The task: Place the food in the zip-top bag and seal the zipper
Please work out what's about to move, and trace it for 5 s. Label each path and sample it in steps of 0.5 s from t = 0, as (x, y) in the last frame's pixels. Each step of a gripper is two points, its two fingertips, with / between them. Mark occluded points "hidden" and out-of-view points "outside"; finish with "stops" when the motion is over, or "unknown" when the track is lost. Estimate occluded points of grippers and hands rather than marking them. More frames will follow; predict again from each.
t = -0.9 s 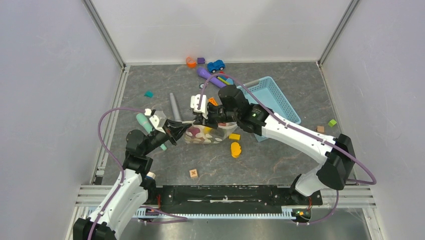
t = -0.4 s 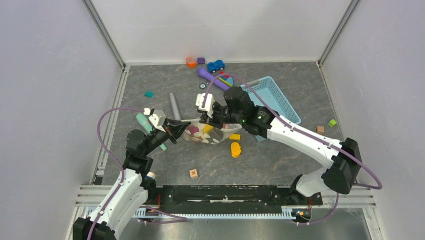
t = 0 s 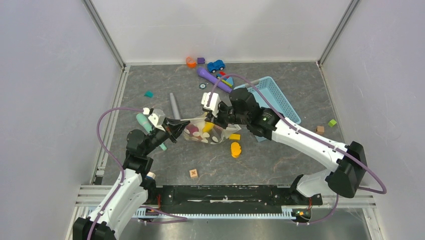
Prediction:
polka-dot zip-top bag with toy food: (209, 130) (209, 130) (209, 130) (209, 130) (207, 129) (206, 129) (206, 129) (204, 126) (200, 121) (194, 106) (183, 86)
orange toy block: hidden hidden (212, 103) (212, 103) (212, 103) (212, 103) (212, 103) (212, 103) (213, 103) (213, 102) (210, 94)
left gripper: (190, 121)/(189, 123) (189, 120)/(188, 122) (188, 119)/(187, 121) (186, 118)/(185, 120) (184, 117)/(184, 119) (183, 116)/(182, 118) (182, 116)/(182, 118) (181, 115)/(180, 117) (180, 107)/(180, 109) (179, 82)/(179, 85) (171, 63)/(171, 65)
right gripper: (207, 118)/(207, 121) (212, 116)/(212, 119) (218, 115)/(218, 118) (223, 114)/(223, 117) (227, 113)/(227, 116) (231, 113)/(231, 115) (235, 112)/(235, 115) (236, 113)/(242, 122) (248, 114)/(254, 128) (260, 116)/(262, 131) (265, 115)/(266, 130)

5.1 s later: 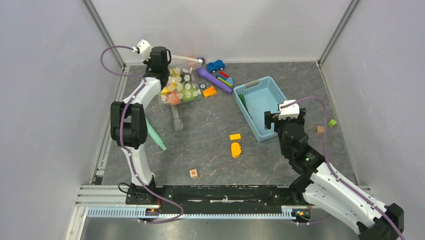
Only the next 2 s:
polka-dot zip-top bag with toy food: (180, 81) (169, 76) stops
left gripper: (169, 57)/(169, 60) (158, 61)/(158, 64) (163, 54)/(152, 64) (167, 104)/(176, 121) (164, 105)/(175, 124)
right gripper: (266, 114)/(268, 129) (268, 114)/(269, 129) (269, 115)/(269, 131) (275, 117)/(272, 133) (276, 119)/(273, 135)

